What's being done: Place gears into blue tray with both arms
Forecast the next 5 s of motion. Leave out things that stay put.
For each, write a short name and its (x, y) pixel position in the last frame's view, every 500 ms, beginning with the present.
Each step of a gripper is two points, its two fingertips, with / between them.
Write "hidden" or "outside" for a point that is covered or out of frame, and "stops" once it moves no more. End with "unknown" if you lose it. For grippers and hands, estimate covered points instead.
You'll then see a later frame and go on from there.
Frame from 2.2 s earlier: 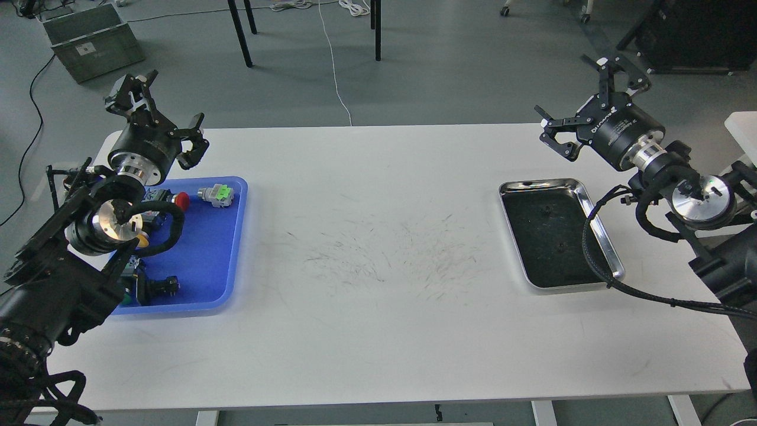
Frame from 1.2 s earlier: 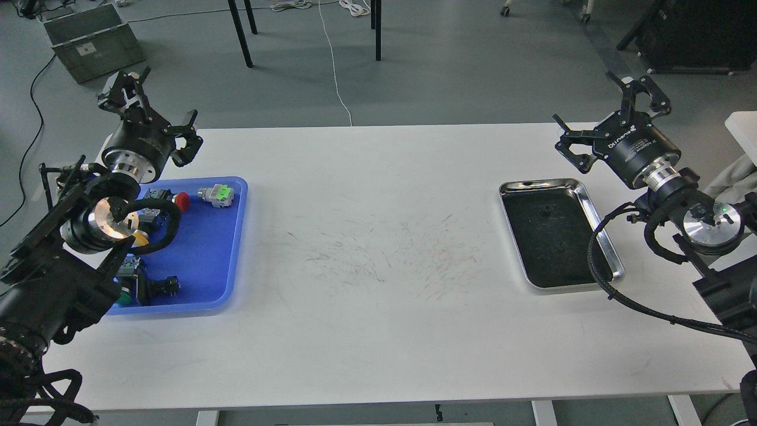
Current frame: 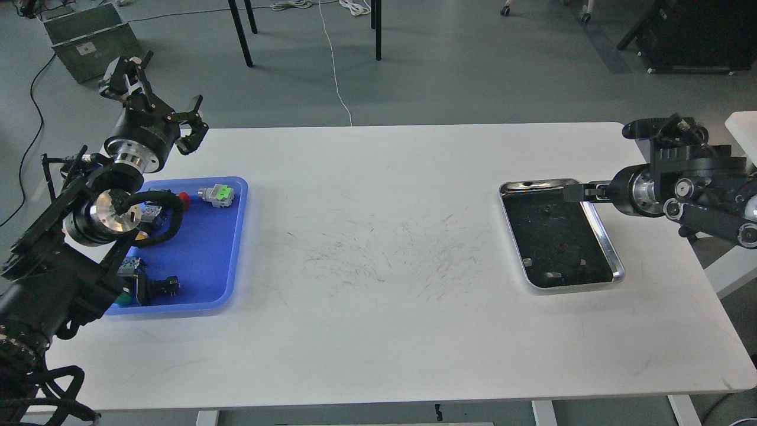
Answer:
small black gear: (545, 211) (545, 211) (545, 211) (544, 211) (536, 215) (533, 217) (539, 179) (397, 176) (315, 193) (339, 231) (347, 253)
robot's left gripper: (152, 57)/(199, 96) (151, 58)/(198, 96) (150, 57)/(197, 95) (150, 57)/(197, 96) (145, 55)/(193, 94) (138, 54)/(186, 93) (135, 53)/(183, 93) (131, 51)/(179, 91) (128, 50)/(176, 91) (119, 46)/(169, 85) (118, 47)/(169, 86)
robot's right gripper: (572, 193)/(620, 192) (545, 205)/(588, 200) (547, 213)/(585, 209) (538, 205)/(576, 202) (534, 211)/(563, 209) (544, 212)/(555, 211) (553, 179)/(554, 179) (403, 99)/(404, 99) (333, 203)/(335, 203) (343, 235)/(345, 235) (347, 251)/(353, 251)

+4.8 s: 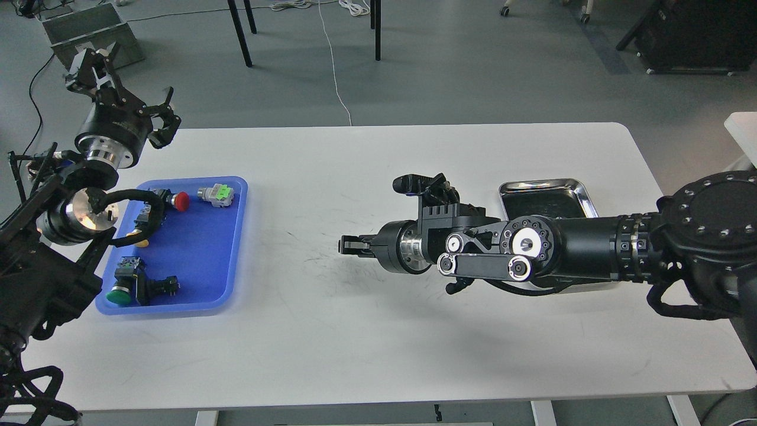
small black gear: (344, 246) (352, 264) (355, 268) (359, 271) (362, 273) (362, 273) (362, 273) (362, 273) (362, 273) (362, 273) (337, 250)
robot's left gripper: (119, 48)/(169, 87) (118, 46)/(169, 86) (120, 48)/(171, 87) (97, 54)/(150, 91) (178, 24)/(211, 76) (293, 118)/(274, 140) (361, 254)/(329, 225) (375, 274)/(342, 249) (382, 275)/(354, 257) (372, 273)/(368, 271) (349, 236)/(348, 236)
robot's right gripper: (345, 247)/(351, 247) (350, 263)/(360, 264) (328, 251)/(369, 257) (322, 156)/(358, 182) (444, 33)/(433, 90) (646, 55)/(592, 100) (669, 104)/(612, 135) (668, 124)/(613, 154) (660, 125)/(606, 155) (654, 125)/(601, 155) (653, 123)/(599, 153)

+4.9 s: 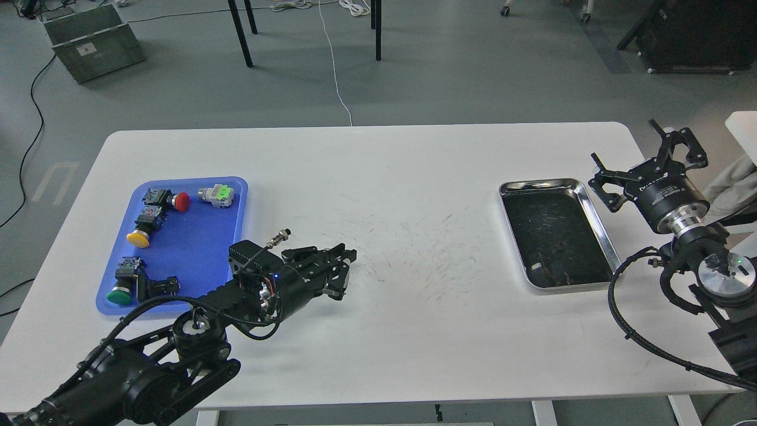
small black gear: (348, 254) (254, 217) (200, 218) (195, 228) stops
robot's left gripper: (354, 251)/(352, 250) (239, 166)/(237, 165) (203, 217)/(201, 216) (200, 225)/(191, 224) (210, 216)/(172, 212) (192, 115)/(154, 123) (149, 14)/(165, 64) (152, 62)/(188, 106) (151, 70)/(189, 111) (155, 70)/(192, 111) (158, 68)/(195, 109)
robot's right gripper: (653, 124)/(600, 154) (653, 116)/(599, 147) (653, 114)/(599, 145) (653, 114)/(599, 145) (652, 115)/(598, 146) (647, 110)/(594, 142) (631, 62)/(580, 107) (539, 122)/(555, 165) (607, 222)/(654, 231) (559, 234)/(603, 240) (554, 242)/(592, 243)

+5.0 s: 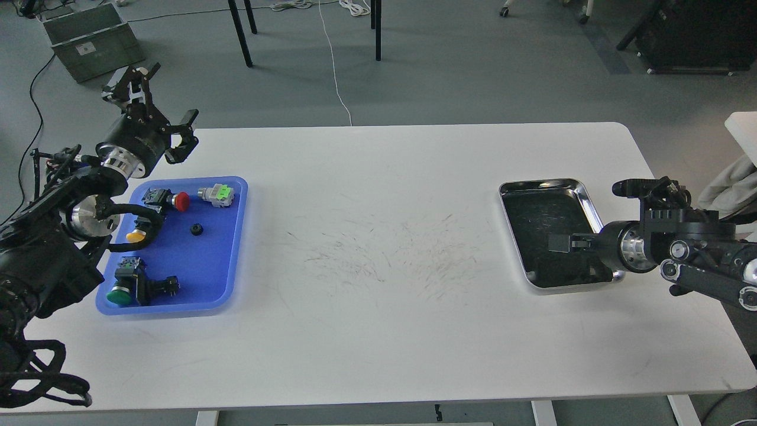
small black gear: (562, 246) (564, 250) (564, 250) (560, 250) (566, 231) (497, 140) (377, 126) (339, 170) (341, 224) (345, 252) (350, 268)
robot's right gripper: (554, 242)/(592, 243) (559, 254)/(579, 254) (560, 250)/(579, 250) (560, 249)/(566, 249) (569, 239)/(571, 239) (531, 134)/(532, 134) (348, 128)/(350, 127) (359, 157)/(360, 156) (345, 228)/(346, 228) (349, 255)/(351, 255) (351, 273)/(360, 274)

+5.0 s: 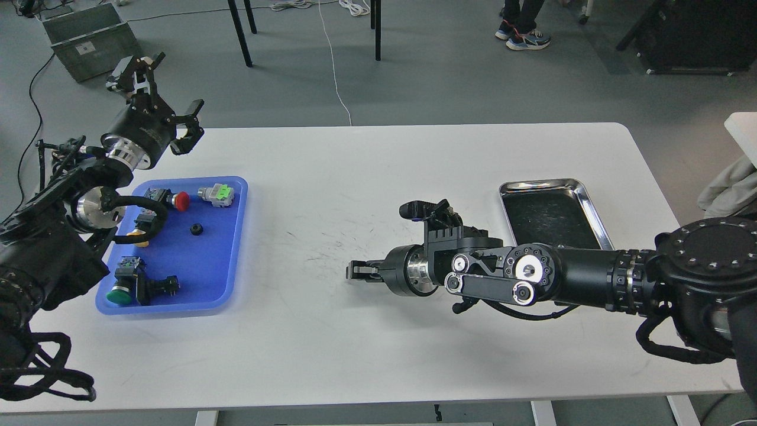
small black gear: (350, 269) (350, 269) (350, 269) (350, 269) (350, 269) (350, 269) (350, 269) (350, 269) (350, 269) (345, 245) (243, 186)
robot's left gripper: (163, 58)/(201, 100) (163, 56)/(200, 98) (166, 43)/(204, 87) (216, 23)/(236, 73) (242, 72)/(229, 108) (285, 221)/(252, 208) (335, 252)/(306, 218) (359, 287)/(337, 256) (359, 277)/(350, 265) (358, 264)/(357, 263) (260, 162)/(258, 160)
robot's right gripper: (350, 273)/(360, 274) (341, 255)/(379, 260) (341, 156)/(373, 181) (460, 14)/(439, 69) (616, 75)/(565, 110) (648, 116)/(593, 142) (661, 140)/(605, 162) (662, 144)/(606, 165) (661, 154)/(606, 175) stops

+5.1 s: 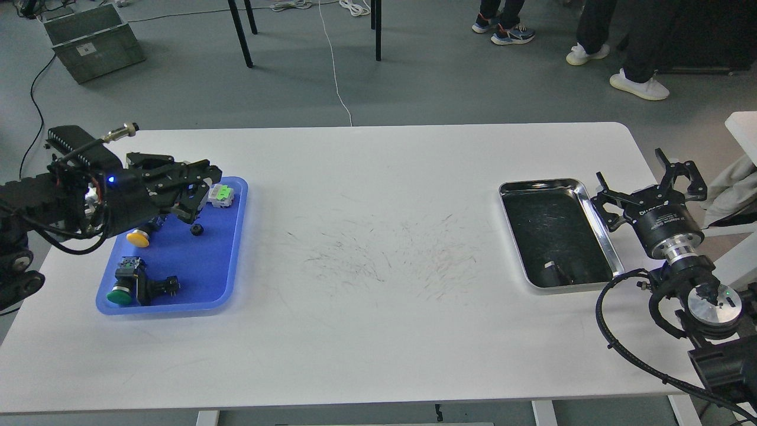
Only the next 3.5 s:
small black gear: (214, 172) (191, 233) (194, 253) (190, 260) stops
robot's left gripper: (221, 170)/(219, 168) (187, 239)/(185, 238) (204, 251)/(193, 246) (210, 259)/(170, 242) (202, 132)/(157, 125) (185, 37)/(168, 73) (166, 22)/(179, 74) (132, 28)/(164, 81)
robot's right gripper: (659, 153)/(604, 174) (657, 151)/(603, 172) (658, 153)/(604, 174) (657, 153)/(603, 174) (646, 143)/(593, 166) (644, 141)/(590, 165) (648, 124)/(593, 149) (643, 112)/(588, 139)

